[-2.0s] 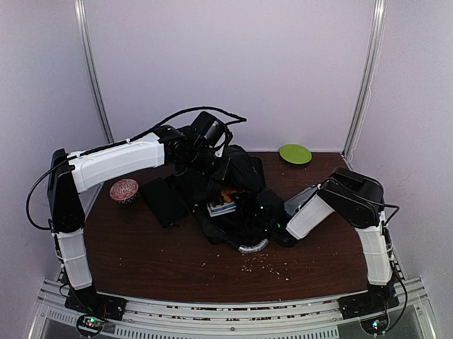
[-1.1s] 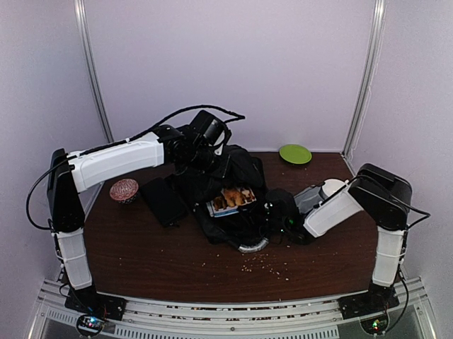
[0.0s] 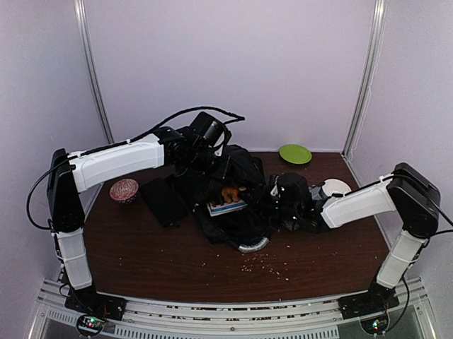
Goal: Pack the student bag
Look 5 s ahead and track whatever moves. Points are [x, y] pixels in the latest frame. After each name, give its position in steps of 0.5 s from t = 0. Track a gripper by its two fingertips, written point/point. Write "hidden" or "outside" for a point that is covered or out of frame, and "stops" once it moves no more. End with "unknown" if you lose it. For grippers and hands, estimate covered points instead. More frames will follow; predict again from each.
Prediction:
book with dogs on the cover: [225, 190] [224, 190] [218, 190] [215, 190] [224, 189] hidden hidden hidden hidden hidden hidden
black leather case: [163, 202] [163, 202] [162, 202] [161, 202] [161, 203] [162, 203] [163, 203] [163, 203] [161, 204] [160, 205] [161, 233]
robot's left gripper: [225, 172]/[228, 172] [222, 173]/[227, 174] [192, 170]/[196, 171] [205, 169]/[206, 169] [205, 174]/[231, 183] [144, 192]/[172, 194] [150, 207]/[177, 204] [153, 198]/[178, 194] [152, 203]/[173, 200] [157, 205]/[170, 202] [163, 234]/[175, 234]
robot's right gripper: [238, 195]/[247, 207] [272, 216]/[286, 218] [303, 209]/[322, 211] [309, 207]/[327, 209] [305, 207]/[323, 208] [277, 208]/[295, 206] [280, 209]/[297, 207] [288, 213]/[304, 213] [292, 214]/[307, 213] [291, 214]/[305, 215] [279, 226]/[294, 226]

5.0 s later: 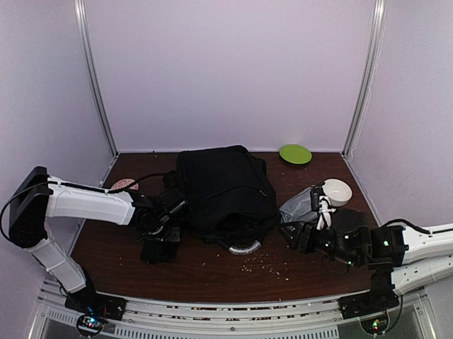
black leather case: [161, 236] [155, 247] [147, 232] [163, 180] [190, 142] [206, 125] [215, 124] [220, 136] [220, 163] [216, 194] [222, 192]
robot's left gripper: [163, 235]/[175, 235] [163, 249]/[164, 249] [135, 233]/[136, 233] [153, 179]/[153, 179] [180, 147]/[180, 147] [182, 133]/[182, 133] [193, 135]/[193, 135] [196, 139]/[189, 135] [181, 154]/[179, 161] [203, 174]/[204, 179] [212, 176]/[212, 178]
robot's right gripper: [278, 227]/[293, 226] [258, 235]/[274, 232] [254, 232]/[271, 229] [243, 217]/[255, 213] [241, 193]/[231, 194] [252, 176]/[225, 178] [247, 171]/[229, 174] [240, 172]/[236, 172] [252, 206]/[250, 206] [249, 229]/[249, 227] [266, 217]/[261, 208]

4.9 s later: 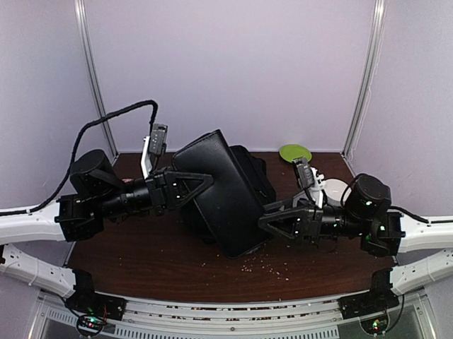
black leather case: [222, 194] [222, 178] [231, 150] [235, 133] [239, 135] [255, 149] [287, 176] [297, 189] [304, 199] [297, 209] [281, 221]
robot's left gripper: [210, 175]/[210, 177] [207, 157]/[207, 159] [203, 114]/[203, 113] [211, 117]/[211, 116] [216, 120]/[216, 118] [209, 139]/[214, 132] [165, 178]/[192, 193] [214, 207]/[230, 235] [216, 207]/[222, 218] [223, 183]/[223, 183] [227, 175]/[228, 175]
robot's right gripper: [260, 222]/[256, 212] [282, 217]/[277, 209] [278, 207]/[271, 203] [280, 184]/[272, 183] [275, 173]/[267, 172] [269, 182]/[268, 182] [310, 198]/[311, 198] [320, 215]/[322, 215] [322, 217]/[323, 217] [321, 226]/[322, 226] [304, 238]/[305, 238]

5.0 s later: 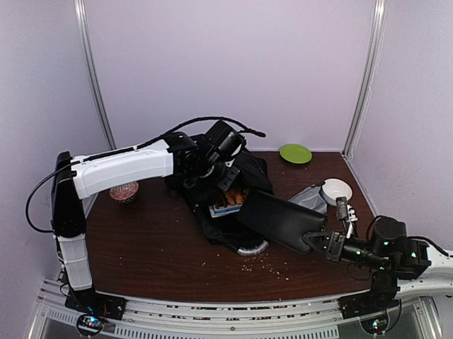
black backpack: [228, 196] [228, 198] [228, 200] [228, 204] [228, 206] [228, 206] [228, 206] [226, 205] [221, 203] [216, 201] [210, 205]
book with dogs on the cover: [226, 194] [226, 196] [226, 197] [224, 201] [222, 205] [223, 205] [223, 205] [221, 204] [216, 201] [211, 199] [205, 202]
black leather case: [281, 221] [273, 220] [264, 215] [241, 205] [230, 200] [229, 200] [229, 200] [225, 197] [220, 194] [214, 192] [209, 196]
robot's left gripper: [227, 175]/[228, 175] [226, 176]/[227, 177] [226, 177]/[227, 177] [224, 181]/[225, 181] [223, 182]/[224, 182] [223, 182]/[223, 182] [223, 182]/[224, 182] [223, 182]/[224, 183] [219, 177]/[220, 177] [193, 164]/[194, 164] [185, 175]/[186, 175]
robot's right gripper: [304, 238]/[305, 238] [290, 233]/[292, 234] [279, 226]/[281, 227] [250, 211]/[252, 212] [225, 203]/[230, 211] [229, 209]/[240, 220] [233, 212]/[239, 218] [224, 214]/[227, 217] [216, 207]/[228, 216] [239, 215]/[254, 218] [247, 215]/[262, 220]

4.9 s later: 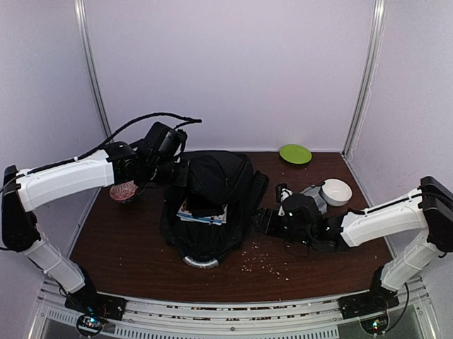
black backpack: [210, 205] [212, 207] [220, 201] [224, 198] stops
book with dogs on the cover: [205, 202] [207, 205] [215, 200] [219, 197] stops
black leather case: [209, 196] [211, 199] [217, 195] [220, 192] stops
grey zip pouch: [303, 207] [303, 207] [303, 207] [302, 208] [299, 209] [293, 207] [288, 226] [290, 229] [290, 229] [289, 226] [286, 222]
robot's left gripper: [184, 173]/[185, 173] [194, 183]/[195, 183] [216, 175]/[217, 175] [219, 182]/[220, 182] stops
robot's right gripper: [250, 216]/[266, 220] [236, 211]/[250, 216] [302, 189]/[317, 199] [303, 200]/[319, 209] [299, 206]/[314, 215] [300, 209]/[300, 209] [296, 224]/[296, 224] [295, 234]/[314, 234] [286, 242]/[307, 245] [289, 241]/[298, 242] [299, 230]/[300, 230]

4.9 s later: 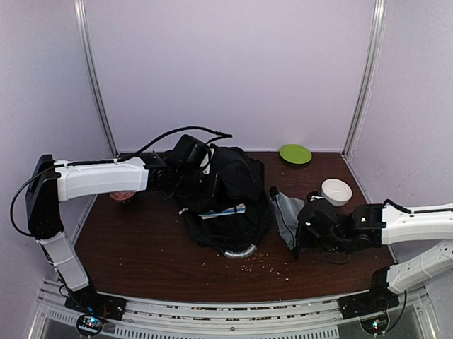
grey zip pouch: [289, 220] [268, 239] [259, 220] [253, 214] [249, 211] [251, 203] [257, 202] [259, 207] [262, 209] [261, 207] [263, 205]
robot's left gripper: [217, 186]/[218, 186] [218, 178]/[219, 178] [220, 177]/[221, 177] [221, 178]/[222, 178] [221, 177]/[222, 177] [225, 176]/[226, 176] [230, 175]/[231, 175] [237, 174]/[261, 178] [241, 174]/[262, 191] [241, 184]/[250, 195] [245, 184]/[245, 185]
robot's right gripper: [298, 232]/[299, 232] [286, 246]/[287, 246] [273, 229]/[274, 229] [262, 221]/[264, 221] [256, 220]/[257, 220] [257, 204]/[259, 204] [261, 203]/[262, 203] [269, 213]/[271, 212] [270, 210]/[271, 210] [270, 209]/[271, 209] [276, 206]/[277, 206]

